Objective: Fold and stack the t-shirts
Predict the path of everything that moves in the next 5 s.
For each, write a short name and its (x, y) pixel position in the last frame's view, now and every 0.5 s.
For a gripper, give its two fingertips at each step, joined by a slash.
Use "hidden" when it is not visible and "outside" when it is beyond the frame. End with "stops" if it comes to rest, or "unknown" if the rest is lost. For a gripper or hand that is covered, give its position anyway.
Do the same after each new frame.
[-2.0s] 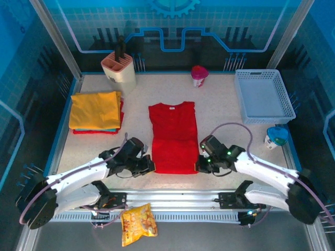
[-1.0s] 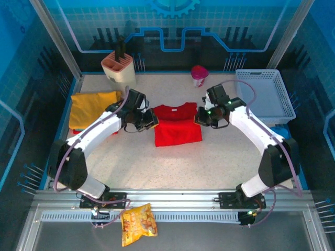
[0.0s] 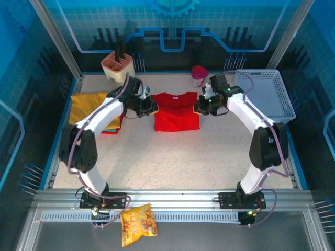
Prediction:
red t-shirt: (176, 112) (176, 124) (179, 143) (178, 136) stops
robot's left gripper: (152, 107)/(152, 107) (150, 140)/(150, 140) (148, 151)/(148, 151) (148, 123)/(149, 123) (152, 119)/(152, 119) (156, 113)/(157, 113) (153, 113)/(159, 112) (149, 104)/(156, 103) (156, 120)/(163, 119) (162, 132)/(168, 131) (160, 139)/(166, 138)
robot's right gripper: (195, 109)/(196, 109) (199, 141)/(200, 141) (204, 159)/(204, 159) (203, 134)/(203, 134) (201, 128)/(201, 128) (202, 124)/(202, 124) (197, 118)/(202, 121) (195, 111)/(206, 117) (185, 125)/(197, 130) (186, 140)/(195, 145) (187, 142)/(196, 147)

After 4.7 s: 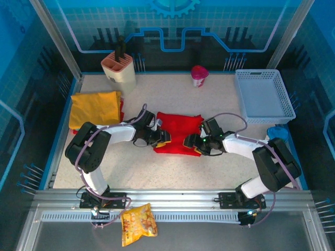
robot's left gripper: (160, 138)/(166, 138) (157, 135)/(163, 134) (163, 110)/(169, 110) (161, 115)/(166, 114) (160, 113)/(165, 111) (164, 106)/(168, 103) (160, 110)/(165, 108) (164, 126)/(170, 124) (163, 135)/(169, 133) (143, 122)/(154, 121) (149, 126)/(158, 125)
robot's right gripper: (186, 142)/(196, 148) (191, 141)/(201, 147) (183, 112)/(192, 118) (185, 110)/(193, 118) (186, 105)/(193, 114) (183, 101)/(189, 110) (185, 100)/(191, 108) (187, 104)/(195, 112) (185, 130)/(193, 139) (191, 121)/(202, 129) (199, 124)/(210, 132)

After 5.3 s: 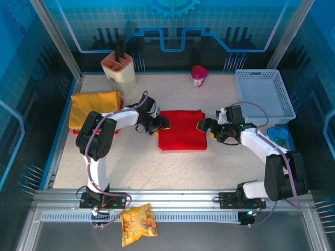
red t-shirt: (182, 130) (184, 130) (184, 130) (168, 124) (141, 113) (116, 103) (110, 102) (105, 102) (102, 105) (99, 106) (97, 107)
robot's left gripper: (155, 127)/(164, 126) (158, 127)/(165, 126) (165, 127)/(166, 127) (150, 118)/(151, 118) (120, 103)/(121, 104) (99, 90)/(100, 90) (90, 90)/(91, 90) (82, 95)/(84, 95) (73, 99)/(75, 99) (66, 104)/(67, 105) (65, 105)/(66, 106)
robot's right gripper: (199, 125)/(210, 133) (201, 128)/(212, 136) (203, 128)/(213, 136) (204, 127)/(214, 136) (203, 125)/(212, 133) (201, 122)/(211, 130) (199, 121)/(209, 130) (198, 123)/(208, 131) (197, 124)/(207, 132) (193, 124)/(204, 132) (190, 128)/(201, 134)

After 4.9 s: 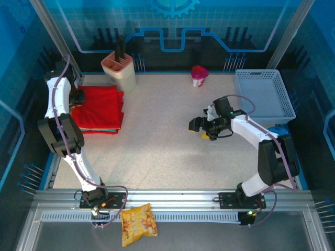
robot's left gripper: (65, 105)/(66, 105) (64, 106)/(66, 106) (46, 94)/(66, 96) (69, 100)/(88, 100) (67, 118)/(84, 113) (71, 107)/(86, 99) (102, 98)/(120, 94) (103, 119)/(122, 121) (101, 116)/(120, 117) (100, 114)/(118, 115) (100, 114)/(118, 115)
robot's right gripper: (190, 128)/(201, 134) (190, 128)/(201, 135) (190, 128)/(202, 135) (193, 128)/(205, 134) (195, 133)/(207, 139) (197, 132)/(209, 139) (205, 128)/(219, 133) (222, 123)/(240, 126) (225, 119)/(243, 120) (219, 117)/(237, 117) (218, 116)/(236, 115)

